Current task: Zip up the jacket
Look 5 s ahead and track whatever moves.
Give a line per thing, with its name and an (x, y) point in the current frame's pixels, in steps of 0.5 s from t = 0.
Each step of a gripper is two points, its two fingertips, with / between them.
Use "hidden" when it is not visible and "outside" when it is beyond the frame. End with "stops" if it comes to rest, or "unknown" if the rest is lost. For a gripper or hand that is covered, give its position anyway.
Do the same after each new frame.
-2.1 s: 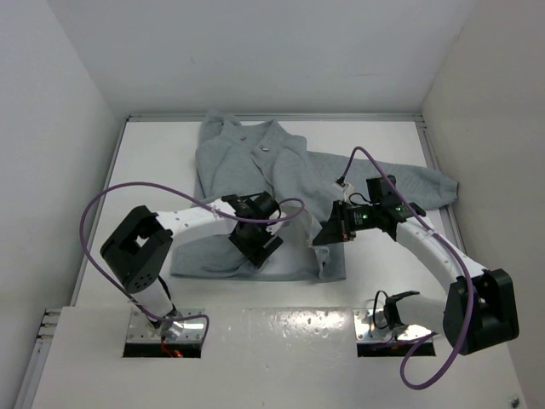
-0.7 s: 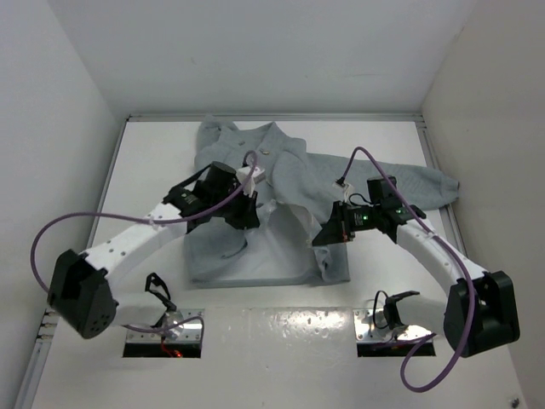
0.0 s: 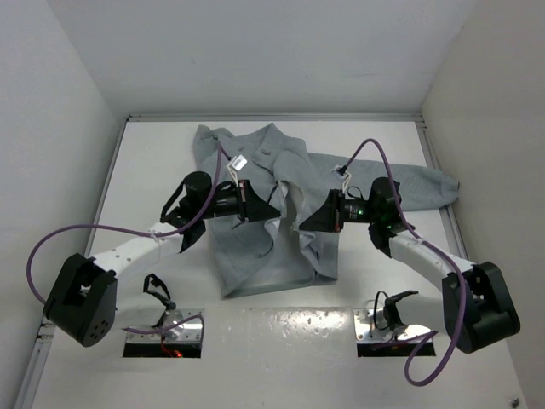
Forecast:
robot's left gripper: (280, 213)/(280, 213) (283, 218)/(283, 218) (277, 218)/(278, 218) (281, 218)/(281, 218) (281, 214)/(282, 215) (281, 215)/(281, 216) (282, 215)/(282, 216) (283, 216)/(283, 217) (283, 215)/(283, 216) (281, 219)/(282, 220) (282, 229)/(282, 230)
robot's right gripper: (300, 225)/(300, 225) (299, 229)/(299, 228) (302, 240)/(302, 239) (298, 232)/(298, 231) (296, 228)/(296, 227) stops

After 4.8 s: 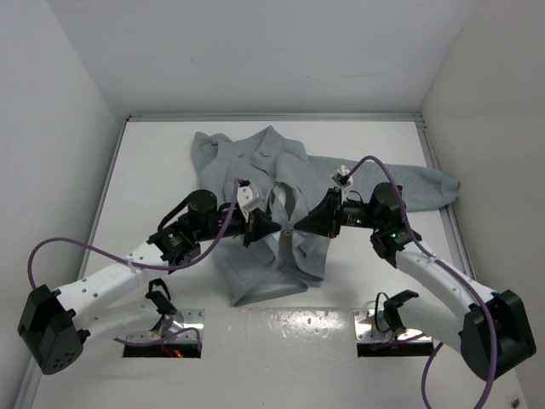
robot's left gripper: (281, 226)/(281, 226) (282, 231)/(282, 232) (274, 226)/(278, 237) (265, 231)/(269, 247) (269, 229)/(274, 262) (272, 245)/(273, 256) (265, 243)/(268, 252) (276, 241)/(280, 250) (280, 237)/(284, 245) (287, 245)/(289, 253) (287, 246)/(288, 252)
robot's right gripper: (295, 223)/(295, 222) (295, 225)/(295, 225) (295, 225)/(295, 224) (296, 225)/(296, 224) (296, 227)/(296, 226) (296, 227)/(296, 227) (295, 226)/(295, 226) (294, 228)/(294, 227) (294, 229)/(294, 229) (292, 231)/(292, 231) (292, 233)/(292, 233)

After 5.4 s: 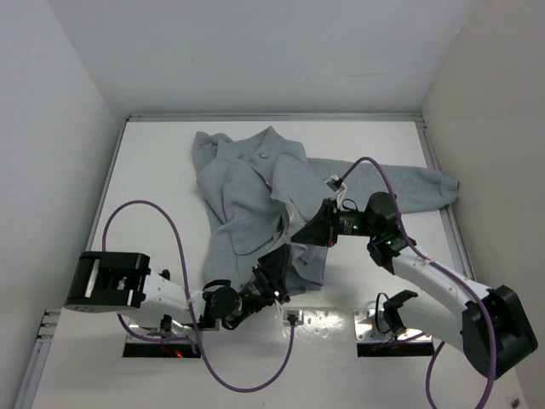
robot's left gripper: (289, 246)/(290, 251) (289, 247)/(289, 249) (286, 244)/(286, 244) (293, 255)/(293, 255) (300, 254)/(300, 254) (307, 241)/(307, 241) (305, 238)/(305, 238) (304, 235)/(304, 235) (304, 234)/(304, 234) (307, 230)/(307, 230) (311, 225)/(311, 225)
robot's right gripper: (291, 237)/(291, 236) (291, 236)/(291, 236) (294, 238)/(294, 238) (298, 246)/(298, 242) (312, 252)/(316, 244) (310, 256)/(315, 251) (296, 260)/(302, 255) (293, 245)/(303, 243) (291, 240)/(295, 240) (303, 242)/(303, 242) (316, 248)/(316, 247)

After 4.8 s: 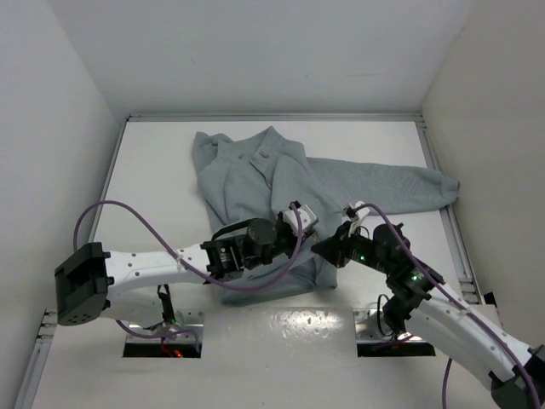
robot's left gripper: (312, 228)/(312, 228) (307, 225)/(307, 225) (297, 218)/(297, 218) (291, 217)/(291, 217) (296, 221)/(296, 221) (298, 225)/(298, 225) (298, 227)/(298, 227) (302, 236)/(302, 236) (304, 239)/(304, 239) (305, 240)/(305, 240) (306, 242)/(307, 242)
robot's right gripper: (312, 247)/(312, 247) (317, 248)/(318, 248) (312, 252)/(315, 249) (302, 251)/(309, 244) (293, 245)/(301, 241) (293, 235)/(299, 233) (303, 238)/(303, 238) (306, 243)/(306, 243) (306, 245)/(306, 244) stops

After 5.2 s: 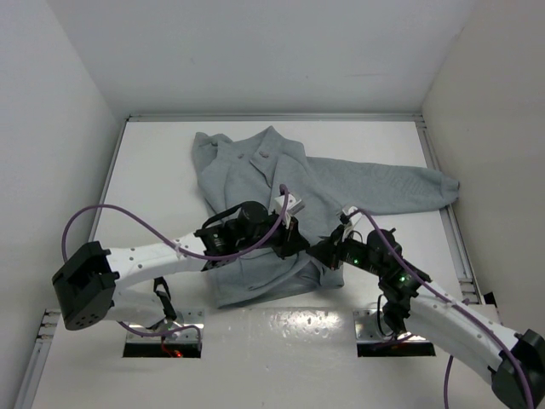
grey jacket: (285, 208) (285, 208) (285, 208) (285, 208) (286, 208) (286, 208) (288, 208) (288, 211) (290, 214) (290, 214) (292, 218)
robot's left gripper: (309, 245)/(310, 246) (309, 245)/(309, 245) (305, 245)/(306, 247) (306, 247)/(307, 248) (301, 238)/(301, 238) (275, 213)/(275, 213) (249, 192)/(249, 192) (279, 205)/(279, 205) (286, 215)/(286, 215) (281, 213)/(281, 213) (277, 206)/(277, 206)
robot's right gripper: (307, 248)/(307, 247) (308, 247)/(309, 246) (308, 244)/(309, 244) (308, 244)/(308, 244) (310, 243)/(310, 243) (315, 250)/(316, 249) (326, 252)/(326, 251) (316, 249)/(334, 229) (284, 231)/(302, 217) (268, 219)/(283, 209) (286, 217)/(286, 217)

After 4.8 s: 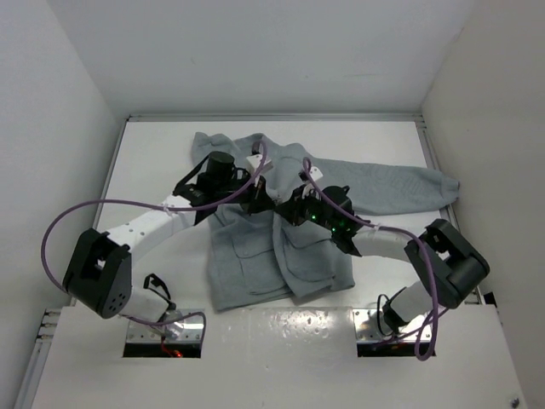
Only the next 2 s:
grey jacket: (290, 214) (295, 221) (295, 221) (295, 221) (261, 187)
robot's left gripper: (275, 205)/(275, 205) (276, 200)/(276, 200) (264, 173)/(264, 173) (263, 159)/(263, 159) (198, 83)/(224, 98)
robot's right gripper: (275, 207)/(276, 207) (297, 233)/(298, 233) (307, 238)/(308, 238) (310, 235)/(311, 234) (304, 234)/(322, 220)

